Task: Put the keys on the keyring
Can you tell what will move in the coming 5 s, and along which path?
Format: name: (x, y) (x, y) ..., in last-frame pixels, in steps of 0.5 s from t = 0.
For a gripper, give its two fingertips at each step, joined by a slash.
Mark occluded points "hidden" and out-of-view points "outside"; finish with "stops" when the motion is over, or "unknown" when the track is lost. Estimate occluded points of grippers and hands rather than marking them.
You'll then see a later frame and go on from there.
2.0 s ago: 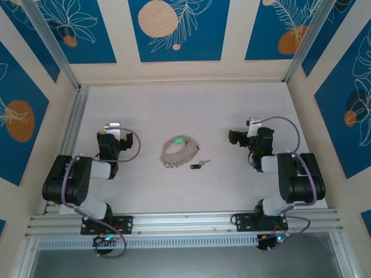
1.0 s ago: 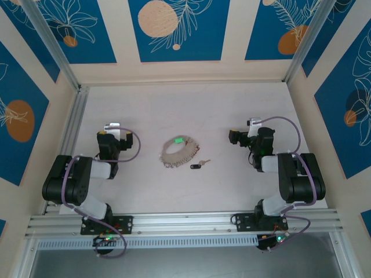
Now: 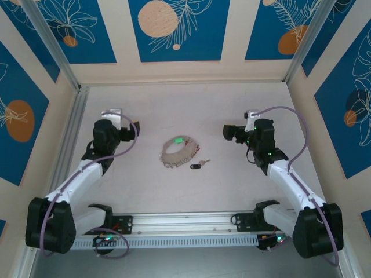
metal keyring holder with tagged keys: (179, 151) (179, 151) (179, 151) (178, 151) (174, 152) (171, 151) (172, 150) (168, 146) (170, 145) (174, 149) (173, 154)
robot's left gripper: (114, 121)/(135, 122) (146, 134)/(162, 134) (156, 145)/(168, 146) (160, 138)/(175, 140) (157, 143)/(171, 146) (153, 142)/(166, 147) (161, 144)/(164, 145) (155, 136)/(156, 137) (155, 129)/(156, 131) (160, 132)/(161, 133) (165, 148)/(166, 149)
robot's right gripper: (227, 126)/(246, 125) (202, 150)/(218, 147) (197, 159)/(206, 158) (190, 150)/(197, 148) (185, 145)/(188, 144) (184, 141)/(192, 140) (191, 150)/(198, 148) (200, 144)/(208, 143) (207, 141)/(214, 140) (206, 145)/(213, 143) (202, 151)/(208, 148)

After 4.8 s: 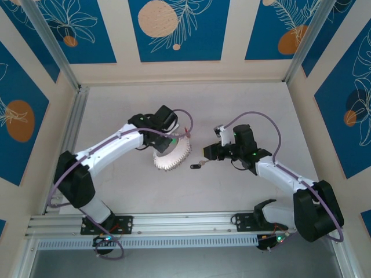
metal keyring holder with tagged keys: (173, 152) (173, 158) (170, 161) (168, 162) stops
robot's left gripper: (160, 141)/(162, 142) (161, 151)/(162, 152) (155, 155)/(160, 157) (162, 136)/(169, 140) (184, 141)/(187, 144) (185, 149)/(187, 152) (185, 152)/(188, 155) (184, 150)/(187, 154) (185, 148)/(187, 151) (183, 147)/(185, 150) (181, 149)/(183, 152)
robot's right gripper: (202, 150)/(208, 147) (200, 152)/(206, 150) (195, 149)/(200, 147) (194, 150)/(199, 148) (197, 154)/(205, 152) (198, 151)/(207, 150) stops

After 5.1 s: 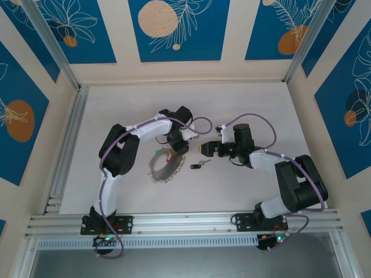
metal keyring holder with tagged keys: (167, 164) (166, 166) (165, 169) (163, 170) (161, 172) (159, 173) (158, 174) (158, 174) (159, 175) (174, 168) (177, 171)
robot's left gripper: (181, 149)/(183, 153) (181, 152)/(182, 154) (181, 155)/(181, 155) (180, 159)/(180, 159) (179, 161)/(179, 162) (178, 163)/(179, 164) (176, 165)/(177, 167) (175, 167)/(177, 168) (178, 167)/(178, 167) (181, 157)/(181, 157) (182, 153)/(182, 153)
robot's right gripper: (200, 148)/(209, 147) (201, 147)/(211, 146) (202, 146)/(212, 145) (203, 146)/(213, 145) (203, 146)/(213, 145) (203, 146)/(213, 144) (203, 145)/(213, 144) (203, 146)/(213, 143) (204, 146)/(214, 144) (198, 157)/(202, 150) (189, 160)/(190, 154)

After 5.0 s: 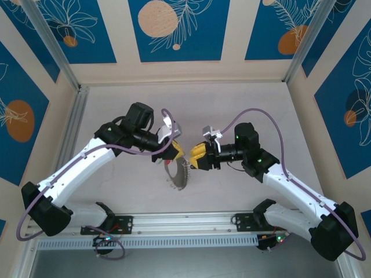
metal keyring holder with tagged keys: (177, 171) (176, 169) (176, 167) (176, 167) (181, 168) (183, 166) (184, 162) (185, 156) (187, 161) (182, 164) (186, 167)
robot's left gripper: (182, 153)/(182, 153) (183, 151)/(183, 151) (183, 151)/(183, 151) (183, 152)/(183, 152) (183, 154)/(183, 154) (185, 155)/(185, 156) (189, 149)/(189, 155) (191, 146)/(191, 146) (188, 146)/(188, 146) (184, 154)/(184, 154) (185, 157)/(185, 157)
robot's right gripper: (190, 160)/(190, 154) (187, 158)/(187, 153) (184, 158)/(184, 154) (182, 158)/(182, 155) (182, 156)/(182, 156) (185, 158)/(185, 158) (189, 152)/(189, 152) (191, 147)/(191, 146) (192, 152)/(193, 144) (191, 154)/(192, 149) (188, 159)/(188, 153)

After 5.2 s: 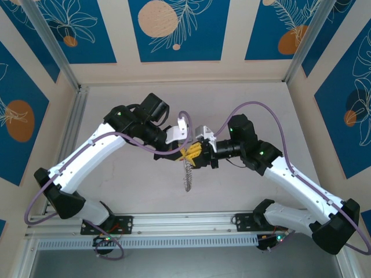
metal keyring holder with tagged keys: (187, 167) (188, 165) (190, 160) (191, 155) (192, 151) (191, 154) (188, 159) (185, 163) (188, 166) (189, 164) (195, 156)
robot's left gripper: (184, 157)/(184, 157) (185, 154)/(185, 158) (183, 147)/(184, 152) (188, 134)/(189, 140) (191, 135)/(191, 135) (188, 135)/(188, 135) (186, 147)/(186, 147) (187, 152)/(187, 152) (186, 153)/(186, 153) (186, 149)/(186, 156) (192, 137)/(193, 144)
robot's right gripper: (186, 158)/(186, 154) (188, 154)/(188, 154) (191, 145)/(191, 145) (194, 137)/(194, 136) (194, 134)/(194, 134) (194, 142)/(197, 130) (193, 154)/(195, 146) (191, 154)/(192, 148) (188, 154)/(189, 149) (193, 149)/(193, 149) (198, 141)/(198, 141)

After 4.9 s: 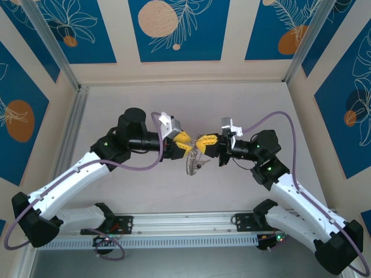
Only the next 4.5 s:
metal keyring holder with tagged keys: (194, 156) (198, 155) (197, 153) (189, 153) (176, 150) (167, 148) stops
robot's left gripper: (190, 140)/(191, 148) (194, 134)/(195, 138) (196, 138)/(196, 138) (191, 139)/(191, 139) (168, 139)/(168, 139) (161, 138)/(161, 138) stops
robot's right gripper: (197, 143)/(197, 142) (200, 137)/(200, 137) (198, 137)/(198, 137) (198, 142)/(202, 129) (203, 158)/(214, 156) (195, 167)/(203, 164) (196, 166)/(202, 163) (198, 165)/(201, 163) stops

